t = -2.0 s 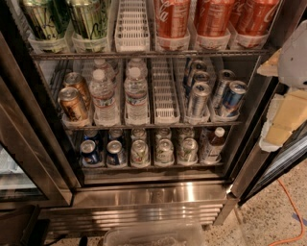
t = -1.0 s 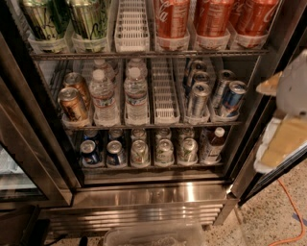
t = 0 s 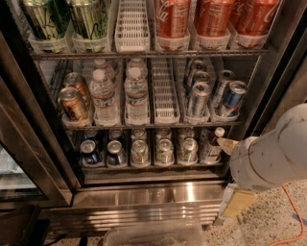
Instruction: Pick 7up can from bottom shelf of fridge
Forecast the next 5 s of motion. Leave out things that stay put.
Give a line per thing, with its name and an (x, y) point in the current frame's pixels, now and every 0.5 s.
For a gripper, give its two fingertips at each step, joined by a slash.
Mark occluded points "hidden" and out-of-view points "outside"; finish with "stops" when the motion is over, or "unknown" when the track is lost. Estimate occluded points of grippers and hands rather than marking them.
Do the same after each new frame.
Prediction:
robot gripper: (217, 140)/(220, 218) (211, 149)/(210, 223) (204, 159)/(200, 228) (196, 162)/(190, 230) (189, 166)/(180, 232) (183, 172)/(170, 233) (177, 167)/(157, 221) (175, 163)/(151, 211) (176, 160)/(147, 204) (175, 157)/(141, 197) (179, 156)/(139, 189)

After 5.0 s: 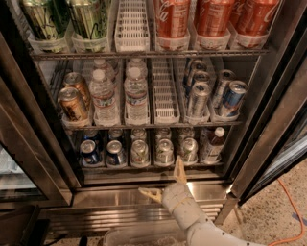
robot gripper: (179, 156)/(139, 189) (185, 154)/(143, 179) (186, 153)/(147, 172) (183, 152)/(152, 166) (179, 151)/(156, 162) (177, 152)/(156, 163) (175, 153)/(154, 163) (175, 150)/(154, 159) (175, 147)/(153, 156) (174, 146)/(153, 153) (174, 145)/(152, 152)

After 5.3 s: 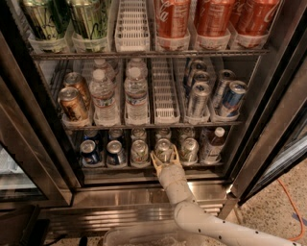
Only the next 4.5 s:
silver-green 7up can: (164, 151) (162, 151) (161, 151) (160, 151) (158, 150) (157, 149) (156, 153) (155, 159) (156, 164) (157, 167)
robot gripper: (174, 145)/(152, 152) (172, 144)/(151, 152) (171, 144)/(150, 152) (170, 143)/(149, 152) (168, 142)/(147, 152) (167, 141)/(145, 152) (165, 144)/(144, 158) (164, 149)/(143, 165) (165, 154)/(144, 171) (166, 157)/(144, 175)

